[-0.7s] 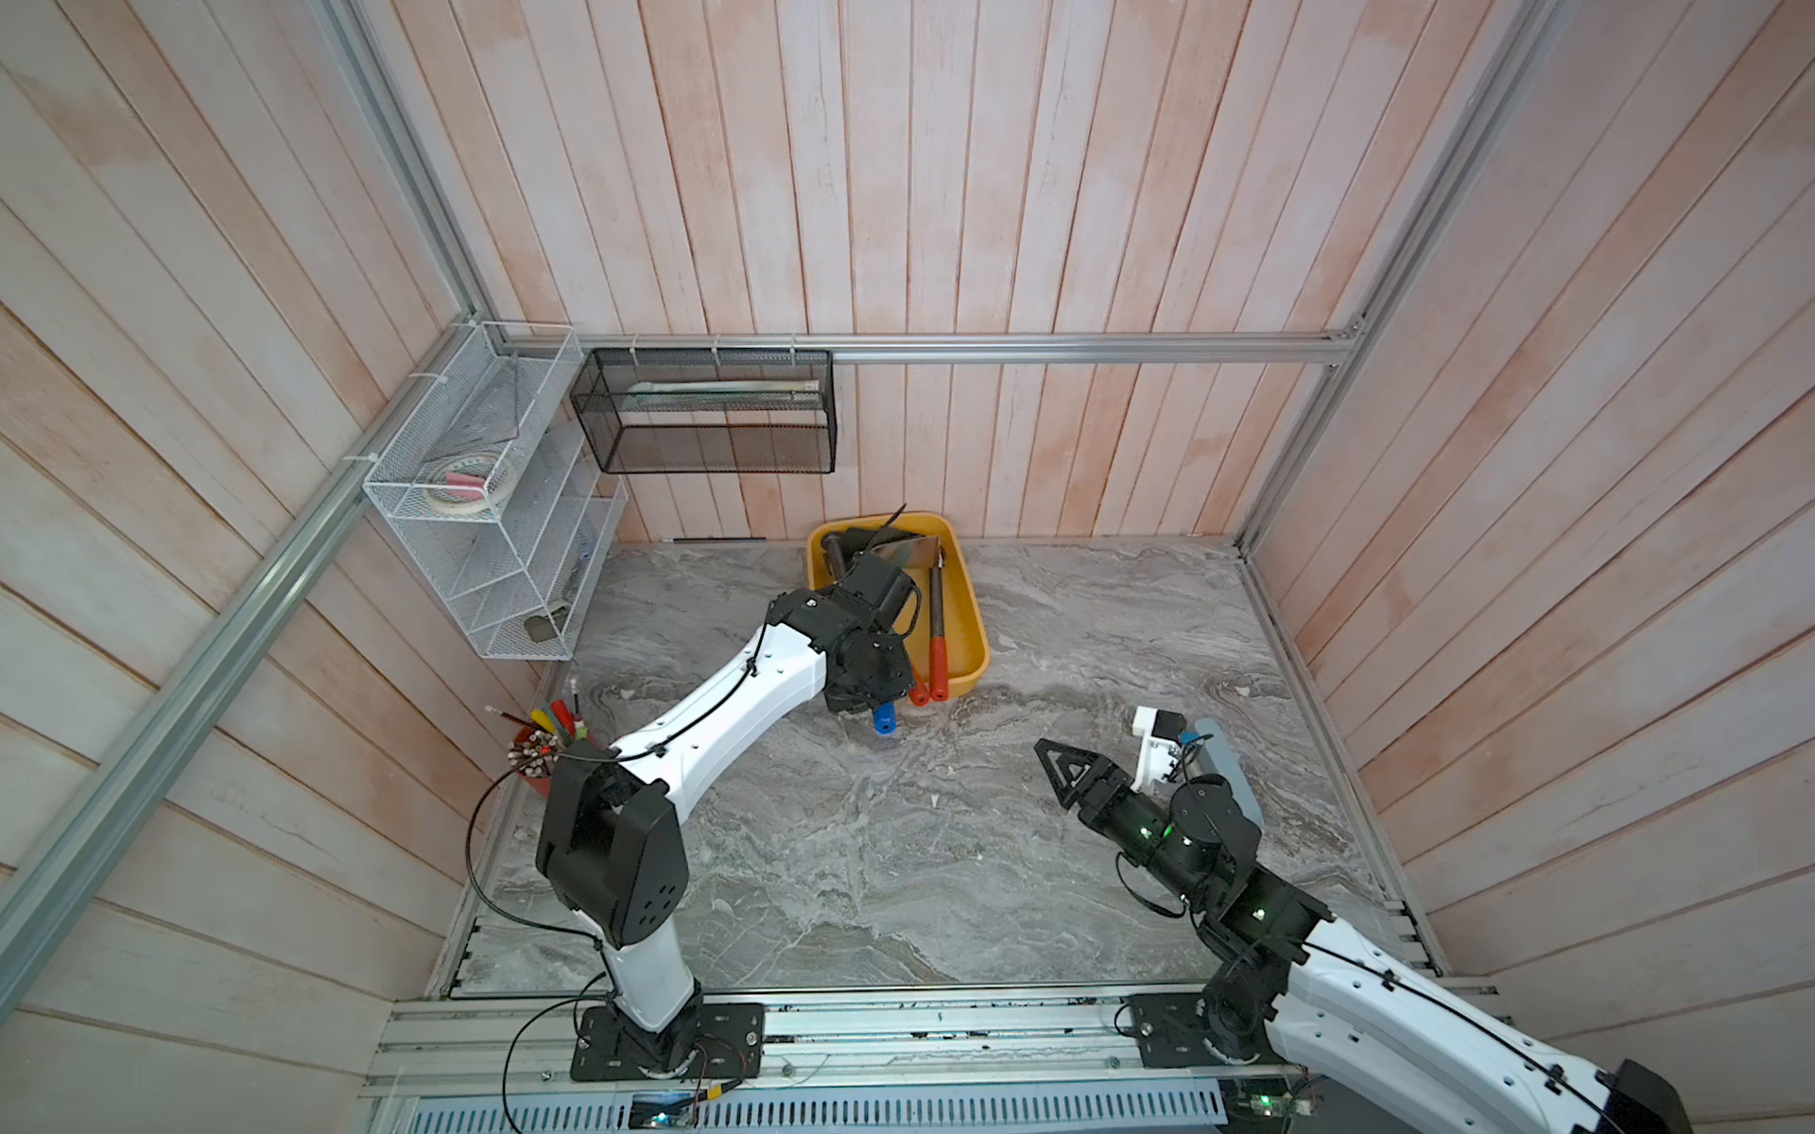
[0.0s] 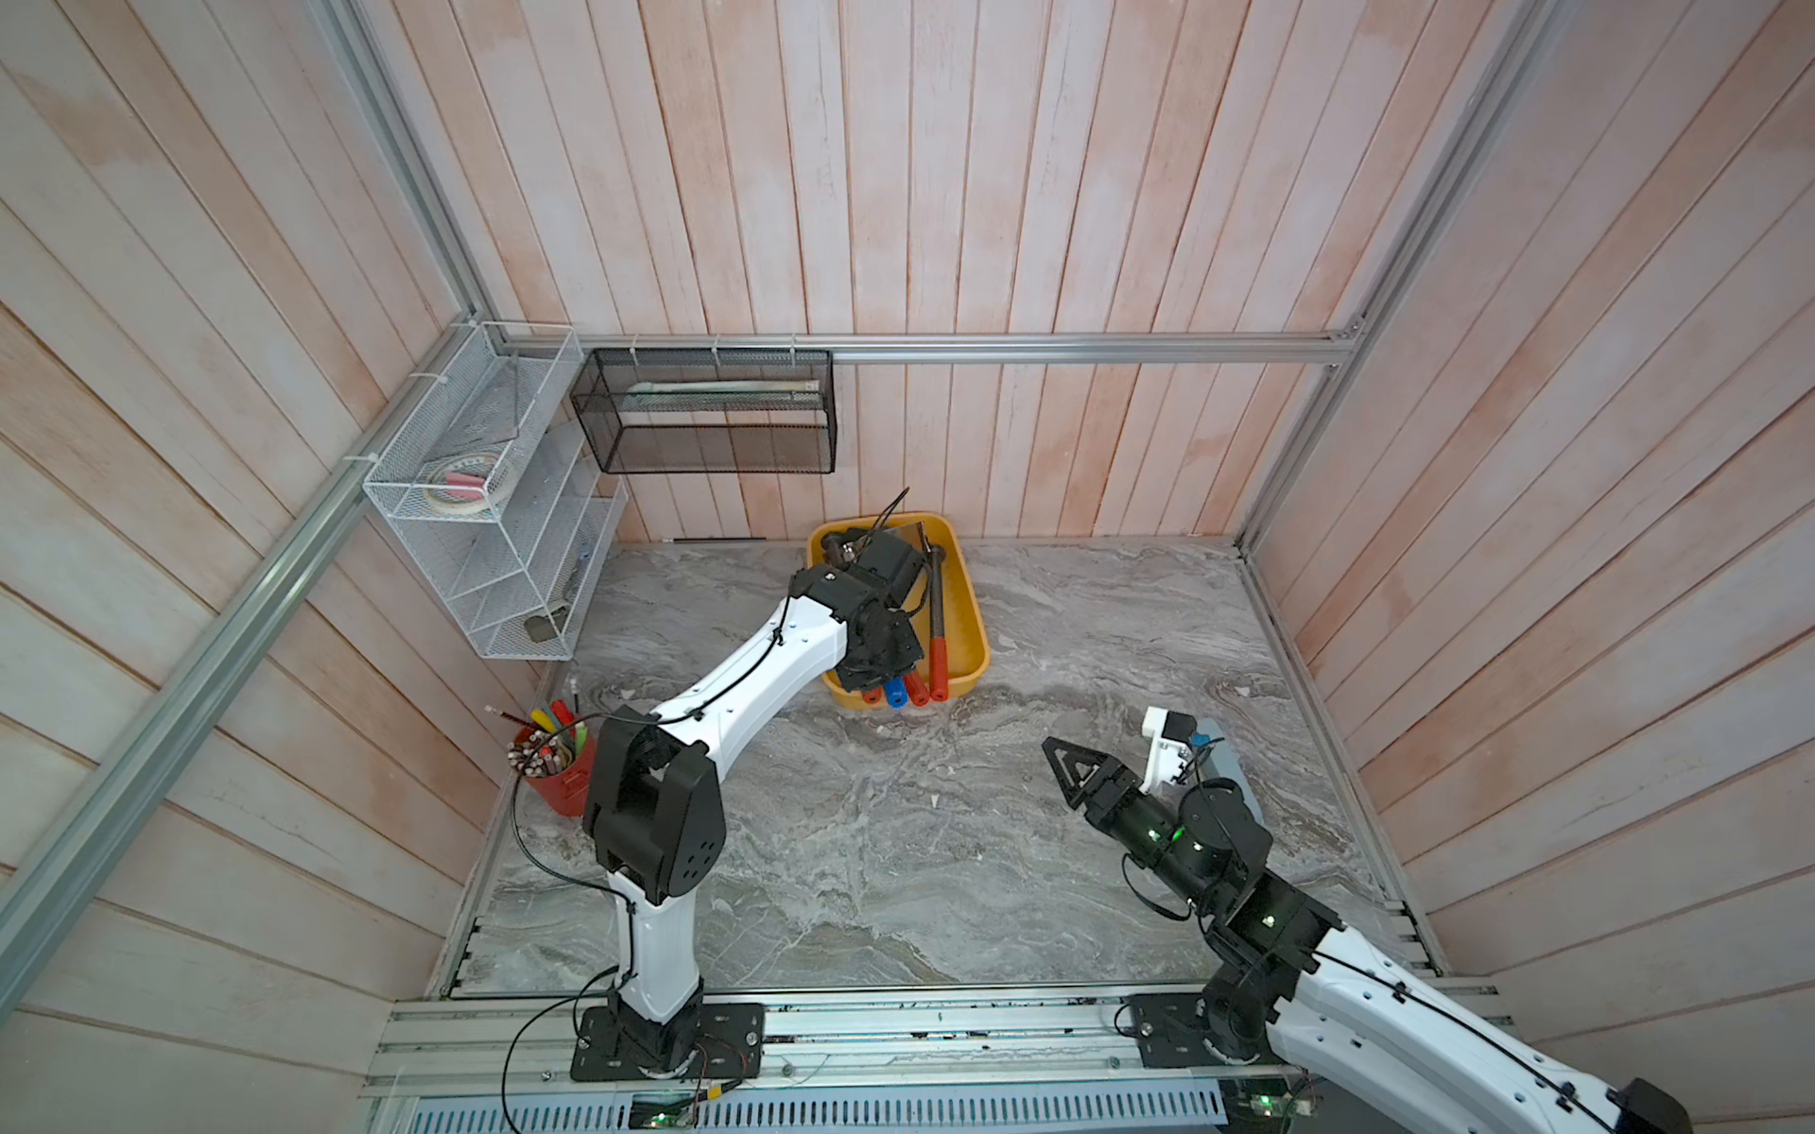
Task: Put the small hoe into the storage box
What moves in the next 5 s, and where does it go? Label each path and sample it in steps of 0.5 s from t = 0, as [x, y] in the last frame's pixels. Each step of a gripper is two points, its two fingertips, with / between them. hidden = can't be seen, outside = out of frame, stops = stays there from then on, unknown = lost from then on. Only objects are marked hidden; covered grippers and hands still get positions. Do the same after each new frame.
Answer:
robot's left gripper: [882, 674]/[901, 666] [892, 673]/[909, 664] [897, 672]/[914, 663] [904, 667]/[921, 658] [903, 664]/[919, 654] [903, 663]/[919, 653] [904, 663]/[919, 653] [888, 668]/[915, 648] [882, 664]/[919, 638] [868, 662]/[923, 627] [804, 640]/[860, 604]
robot's right gripper: [1047, 742]/[1065, 756] [1052, 742]/[1071, 757] [1054, 744]/[1074, 759] [1056, 745]/[1076, 760] [1056, 746]/[1076, 762] [1055, 747]/[1075, 762] [1053, 748]/[1074, 763] [1053, 748]/[1074, 763] [1053, 748]/[1074, 763] [1054, 745]/[1077, 761] [1091, 709]/[1124, 728]

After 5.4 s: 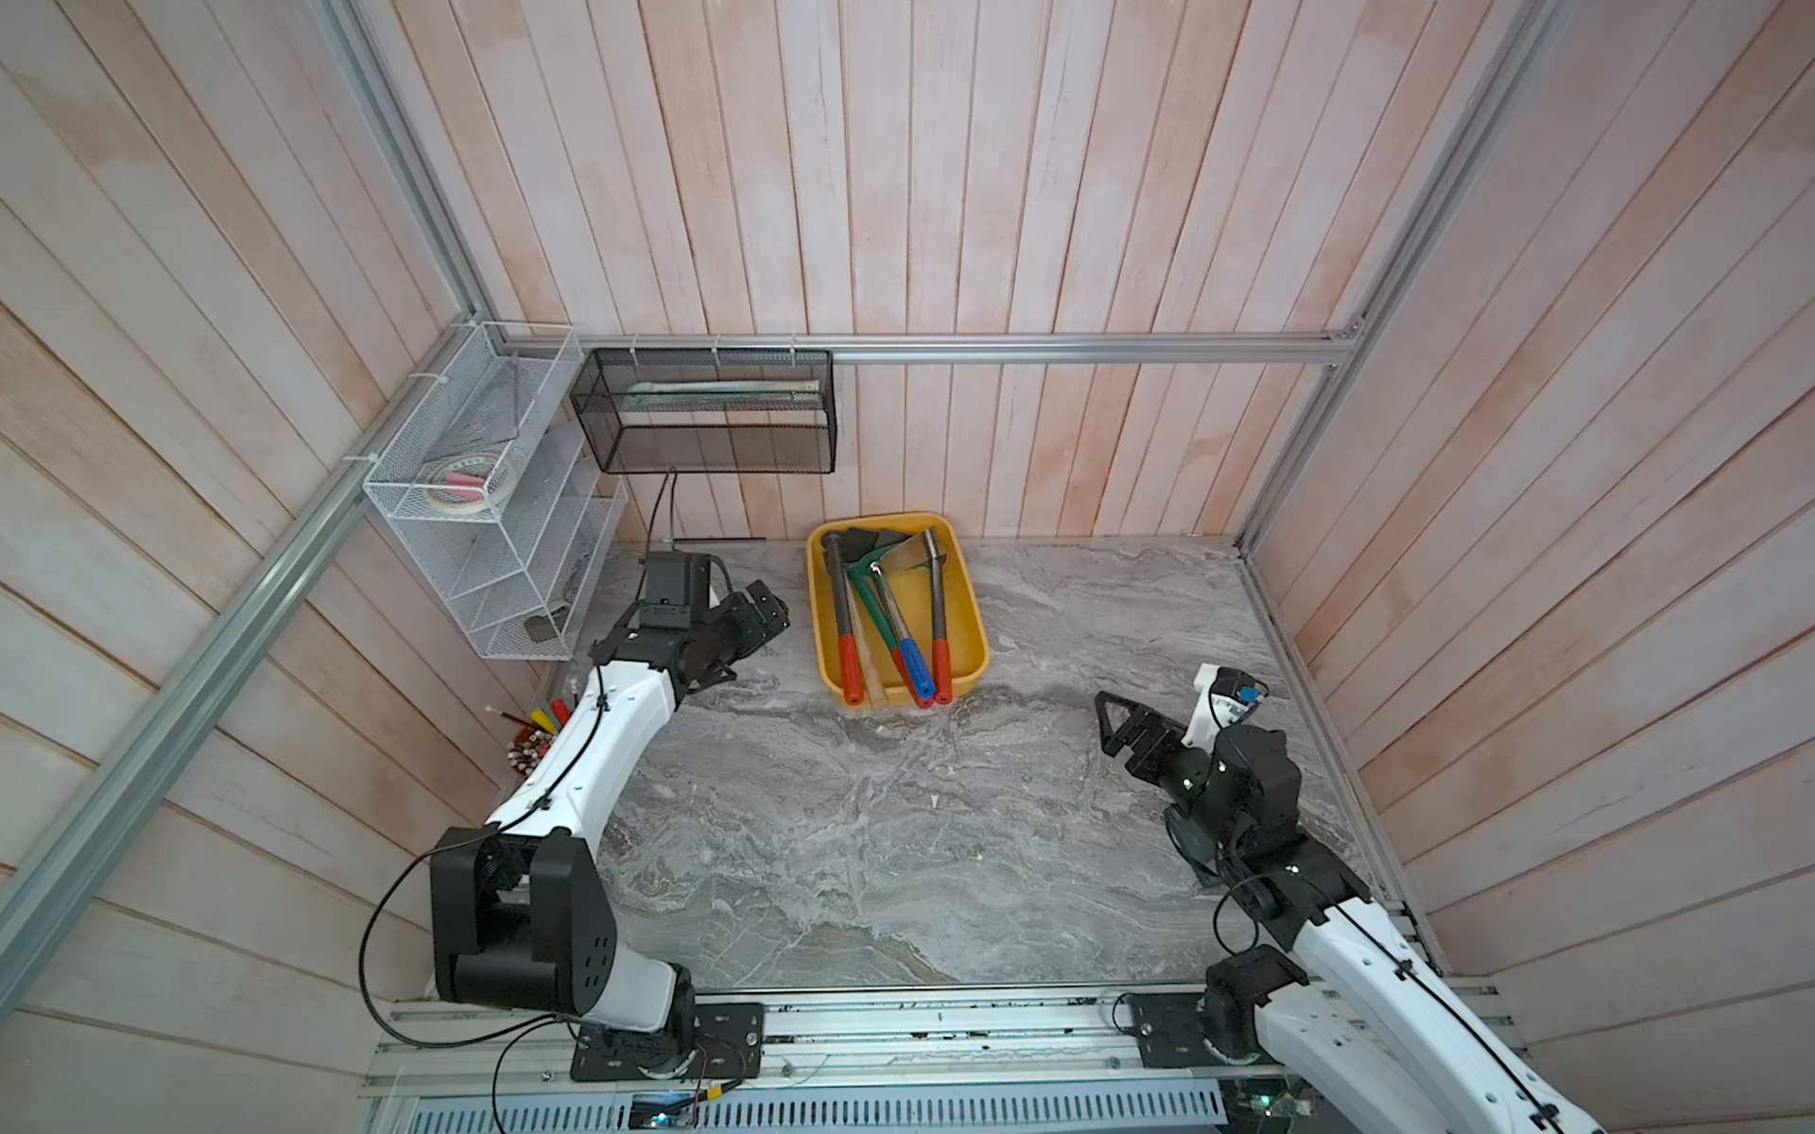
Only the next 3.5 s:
robot's left gripper: [734, 649]/[787, 609] [687, 666]/[753, 643] [658, 696]/[724, 678] [650, 688]/[717, 673] [645, 688]/[714, 675] [653, 696]/[722, 688] [648, 695]/[717, 686] [658, 686]/[729, 677]
robot's right gripper: [1100, 696]/[1149, 719] [1136, 676]/[1194, 704] [1161, 681]/[1225, 707] [1178, 693]/[1250, 715] [1189, 707]/[1266, 727] [1177, 704]/[1254, 721] [1169, 712]/[1244, 726] [1183, 678]/[1256, 696]

